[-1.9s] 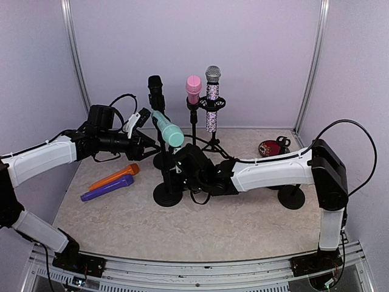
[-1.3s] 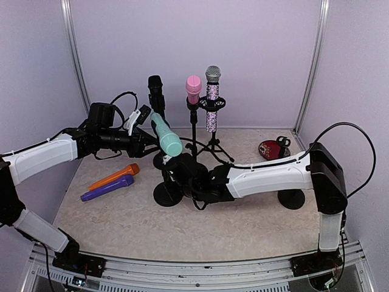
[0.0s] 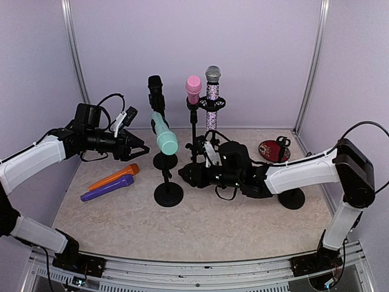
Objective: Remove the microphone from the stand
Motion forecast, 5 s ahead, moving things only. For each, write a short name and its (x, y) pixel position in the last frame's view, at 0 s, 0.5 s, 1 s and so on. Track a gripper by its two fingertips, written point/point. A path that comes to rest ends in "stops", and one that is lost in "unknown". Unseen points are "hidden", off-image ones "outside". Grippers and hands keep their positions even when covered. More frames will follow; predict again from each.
robot's left gripper: (143, 143)/(148, 150) (141, 144)/(145, 152) (141, 146)/(145, 155) (141, 148)/(146, 156) (145, 150)/(149, 159) (154, 152)/(158, 160) (158, 146)/(162, 153) (158, 146)/(162, 152) (148, 146)/(153, 152) (143, 149)/(148, 157) (144, 150)/(149, 158)
robot's right gripper: (180, 172)/(188, 170) (170, 179)/(175, 187) (166, 173)/(168, 180) (166, 169)/(167, 177) (166, 171)/(166, 176) (167, 173)/(168, 177) (161, 173)/(165, 175) (160, 175)/(166, 174) (163, 176)/(178, 168) (174, 175)/(187, 171) (167, 177)/(173, 184)

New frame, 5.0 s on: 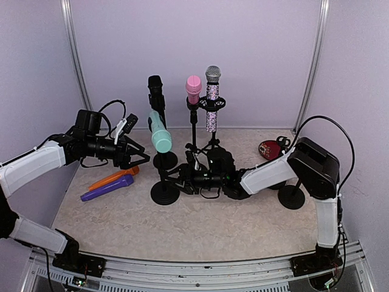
mint green microphone: (160, 133) (160, 133) (161, 134) (158, 129) (160, 131) (159, 132) (152, 133) (152, 131) (152, 133) (159, 138) (168, 138)
robot's left gripper: (144, 150)/(149, 159) (144, 151)/(149, 159) (146, 152)/(151, 161) (147, 153)/(152, 162) (145, 150)/(150, 158) (146, 142)/(152, 149) (153, 138)/(158, 145) (156, 137)/(159, 142) (160, 139)/(162, 142) (166, 143)/(167, 147) (168, 143)/(169, 147)
robot's right gripper: (165, 176)/(171, 183) (161, 169)/(163, 175) (163, 174)/(164, 176) (161, 171)/(162, 172) (160, 172)/(162, 172) (159, 169)/(175, 162) (151, 156)/(170, 139) (144, 133)/(158, 121) (141, 141)/(153, 129) (152, 149)/(164, 137) (156, 154)/(168, 141)

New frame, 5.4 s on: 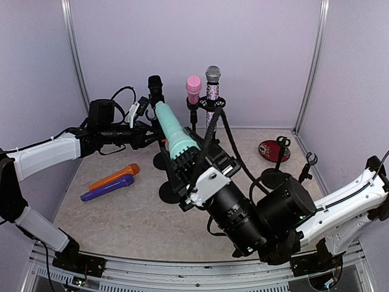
mint green microphone: (176, 135) (171, 136) (134, 134) (125, 165) (119, 162) (109, 189) (104, 200) (104, 201) stops
robot's left gripper: (160, 133)/(163, 135) (140, 131)/(149, 144) (111, 135)/(116, 158) (117, 153)/(118, 174) (120, 169)/(120, 177) (102, 194)/(104, 201) (99, 197)/(103, 210) (104, 176)/(111, 193) (135, 142)/(141, 159) (154, 143)/(157, 155) (164, 148)/(166, 155)
robot's right gripper: (164, 147)/(184, 131) (159, 137)/(177, 124) (123, 137)/(138, 127) (118, 167)/(129, 159) (113, 161)/(127, 153) (155, 178)/(171, 169) (187, 182)/(200, 182) (188, 181)/(199, 184) (178, 179)/(185, 185) (170, 170)/(174, 174) (173, 173)/(174, 173)

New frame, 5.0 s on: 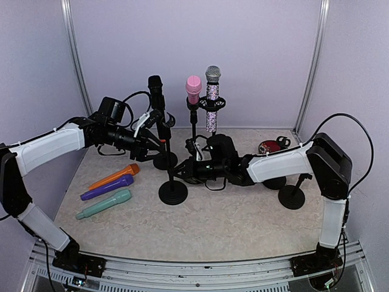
black round-base microphone stand: (170, 167) (170, 168) (171, 171) (171, 174) (172, 176) (165, 182) (162, 181) (157, 180) (156, 180) (156, 180) (160, 178)
robot's left gripper: (165, 148)/(166, 155) (168, 148)/(169, 153) (168, 147)/(169, 152) (170, 148)/(171, 153) (172, 152)/(172, 157) (172, 148)/(173, 153) (171, 148)/(172, 154) (163, 145)/(165, 158) (143, 141)/(145, 158) (135, 162)/(137, 174) (139, 176)/(141, 187)
robot's right gripper: (173, 173)/(174, 173) (173, 175)/(175, 175) (175, 180)/(177, 180) (174, 184)/(176, 183) (176, 185)/(178, 183) (168, 192)/(169, 189) (163, 200)/(167, 181) (175, 177)/(190, 163) (164, 195)/(173, 194) (151, 190)/(158, 192) (156, 189)/(157, 190)

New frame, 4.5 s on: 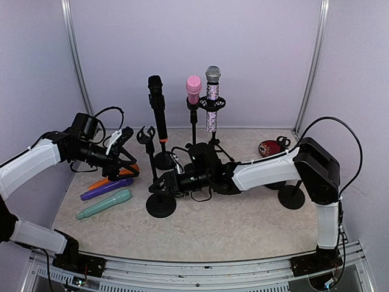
black round-base microphone stand: (156, 180) (160, 178) (169, 175) (173, 174) (168, 175) (166, 175) stops
robot's left gripper: (136, 162)/(138, 174) (139, 176)/(142, 186) (145, 175)/(148, 186) (155, 156)/(158, 169) (162, 153)/(164, 165) (165, 151)/(166, 157) (164, 151)/(165, 156) stops
robot's right gripper: (151, 190)/(157, 192) (157, 188)/(159, 189) (169, 184)/(170, 185) (176, 184)/(177, 185) (169, 187)/(170, 187) (169, 187)/(173, 185) (171, 185)/(176, 181) (170, 179)/(175, 177) (171, 184)/(176, 181) (170, 182)/(171, 181) (170, 184)/(171, 182)

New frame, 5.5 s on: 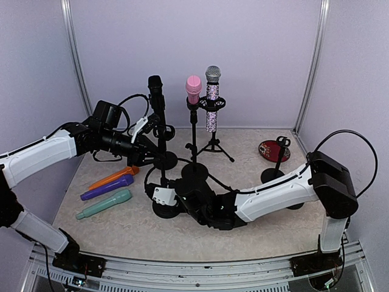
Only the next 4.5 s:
black round-base microphone stand: (165, 178) (165, 179) (165, 179) (165, 181) (166, 185) (166, 189) (166, 189) (166, 189) (166, 188) (194, 180)
robot's left gripper: (162, 154)/(164, 159) (153, 150)/(156, 160) (141, 147)/(145, 160) (140, 147)/(143, 160) (140, 148)/(144, 160) (142, 159)/(145, 170) (140, 161)/(144, 173) (130, 152)/(136, 165) (127, 150)/(132, 162) (126, 147)/(132, 159)
robot's right gripper: (170, 186)/(171, 183) (165, 175)/(177, 153) (160, 120)/(179, 105) (158, 130)/(167, 122) (157, 135)/(166, 127) (158, 170)/(165, 161) (160, 181)/(172, 163) (161, 172)/(176, 154) (159, 175)/(166, 167) (192, 165)/(199, 159)

